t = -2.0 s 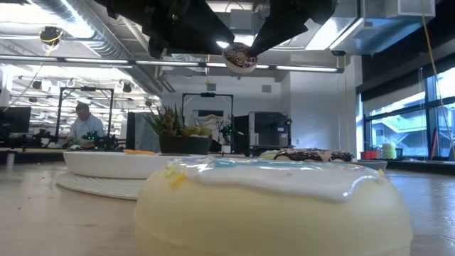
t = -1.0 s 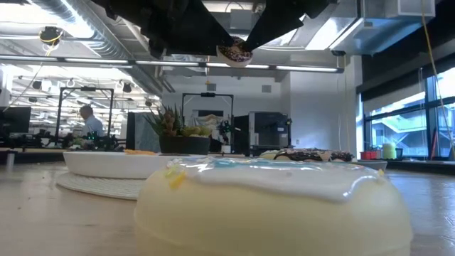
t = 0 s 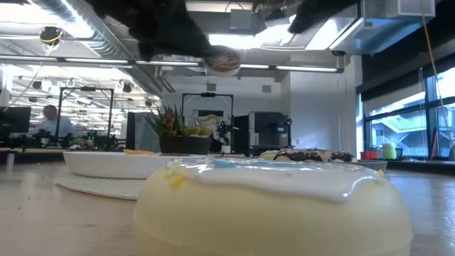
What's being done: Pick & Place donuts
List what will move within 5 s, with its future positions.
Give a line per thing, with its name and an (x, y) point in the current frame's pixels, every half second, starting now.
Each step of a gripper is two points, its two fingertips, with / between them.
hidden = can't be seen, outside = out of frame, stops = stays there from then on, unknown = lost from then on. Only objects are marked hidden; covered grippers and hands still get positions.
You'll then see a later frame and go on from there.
small chocolate sprinkled donut: (223, 61) (185, 94) (148, 127) (126, 148) (127, 149) (128, 150) hidden hidden hidden hidden hidden
robot's left gripper: (217, 57)/(217, 56) (138, 111)/(138, 110) (127, 136)/(128, 135) (130, 141)/(131, 141) (130, 141)/(133, 139) (127, 143)/(133, 139) (113, 147)/(119, 146) (79, 100)/(81, 90) outside outside outside
robot's right gripper: (294, 34)/(288, 34) (329, 68)/(321, 69) (325, 65)/(318, 66) (325, 65)/(318, 66) (325, 65)/(318, 66) (325, 65)/(318, 66) (325, 65)/(318, 66) (324, 64)/(317, 65) (315, 53)/(308, 55) (310, 46)/(303, 49) (310, 46)/(303, 50)

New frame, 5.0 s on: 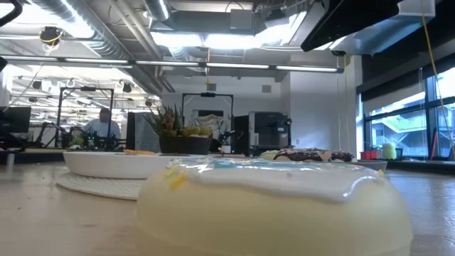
pink donut with chocolate drizzle: hidden hidden hidden (149, 14) (170, 8) (192, 1) (232, 16) (272, 30) (316, 14) (289, 61) (258, 105)
robot's left gripper: outside outside outside (154, 12)/(155, 11) (181, 3)/(183, 3) (184, 2)/(185, 1) (183, 2)/(185, 1) outside outside stops
robot's right gripper: (310, 46)/(303, 50) (311, 46)/(303, 49) (309, 44)/(302, 48) outside/(249, 9) (205, 3)/(213, 11) outside outside (257, 10)/(257, 10) (356, 3)/(356, 4) (302, 51)/(302, 51) (267, 82)/(267, 83)

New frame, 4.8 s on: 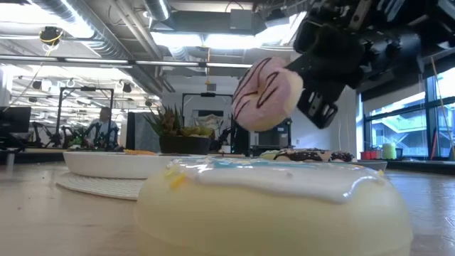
pink donut with chocolate drizzle: (267, 94) (246, 122) (250, 139) (250, 139) (249, 140) (248, 141) (246, 143) (249, 145) (253, 148) stops
robot's right gripper: (283, 77)/(282, 78) (260, 103)/(260, 104) (263, 127)/(263, 128) (265, 131)/(265, 135) (266, 127)/(264, 139) (264, 126)/(263, 138) (262, 135)/(261, 145) (269, 145)/(269, 152) (274, 145)/(275, 150) (287, 147)/(286, 149) (283, 117)/(283, 120)

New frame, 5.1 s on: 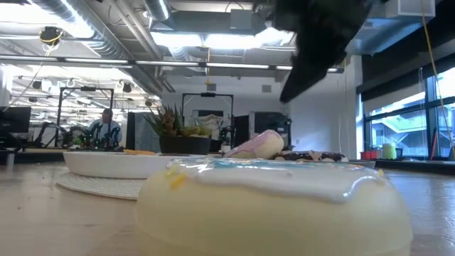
large donut with white and blue icing: (274, 216) (274, 216) (274, 216) (274, 216) (274, 216) (275, 214) (295, 112) (321, 77) (328, 114) (330, 135) (331, 138)
robot's left gripper: outside outside outside outside outside outside outside (188, 1)/outside stops
robot's right gripper: (283, 101)/(282, 104) (286, 37)/(274, 46) (278, 87)/(258, 96) (286, 108)/(258, 120) (264, 130)/(224, 141) (258, 195)/(227, 187) (266, 151)/(256, 153) (310, 77)/(306, 79) (319, 121)/(318, 123) (326, 141)/(324, 142) (326, 138)/(324, 140)

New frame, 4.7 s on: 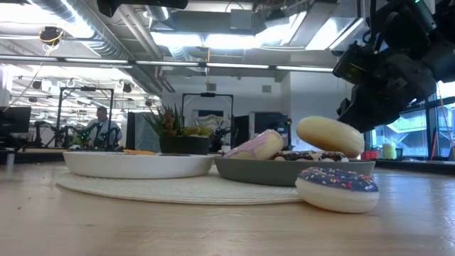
large donut with white and blue icing: (331, 137) (331, 139) (332, 142) (335, 144) stops
small blue sprinkled donut: (337, 190) (337, 190) (337, 190) (337, 190) (337, 190) (337, 190) (337, 190) (337, 190) (337, 190) (333, 189) (314, 169)
robot's left gripper: (188, 4)/outside (188, 4)/outside (188, 4)/outside (188, 4)/outside (188, 4)/outside (249, 39)/(259, 21) (303, 106)/(319, 99) (310, 155)/(331, 154) (307, 156)/(328, 155) (311, 190)/(333, 194) (314, 176)/(321, 176)
robot's right gripper: (324, 138)/(323, 140) (327, 145)/(325, 146) (324, 145)/(320, 148) (331, 143)/(323, 148) (336, 111)/(328, 118) (345, 94)/(335, 102) (348, 98)/(337, 106) (348, 99)/(337, 107) stops

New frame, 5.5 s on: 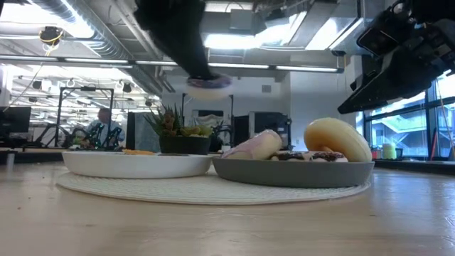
small blue sprinkled donut: (209, 87) (181, 131) (178, 149) (178, 149) (178, 149) hidden hidden hidden hidden hidden hidden
robot's left gripper: (212, 87)/(212, 86) (179, 126)/(180, 127) (178, 149)/(179, 149) (178, 149)/(179, 149) (178, 149)/(179, 149) (176, 148)/(182, 148) (177, 125)/(182, 124) (168, 56)/(168, 53) (141, 28)/(130, 12) (119, 44)/(108, 31) (108, 46)/(97, 34)
robot's right gripper: (350, 104)/(339, 111) (351, 107)/(340, 113) (349, 107)/(338, 113) (349, 107)/(338, 113) (349, 108)/(339, 113) (349, 108)/(339, 113) (350, 109)/(339, 114) (352, 107)/(340, 112) (364, 77)/(352, 87) (370, 67)/(358, 78) (382, 45)/(366, 58)

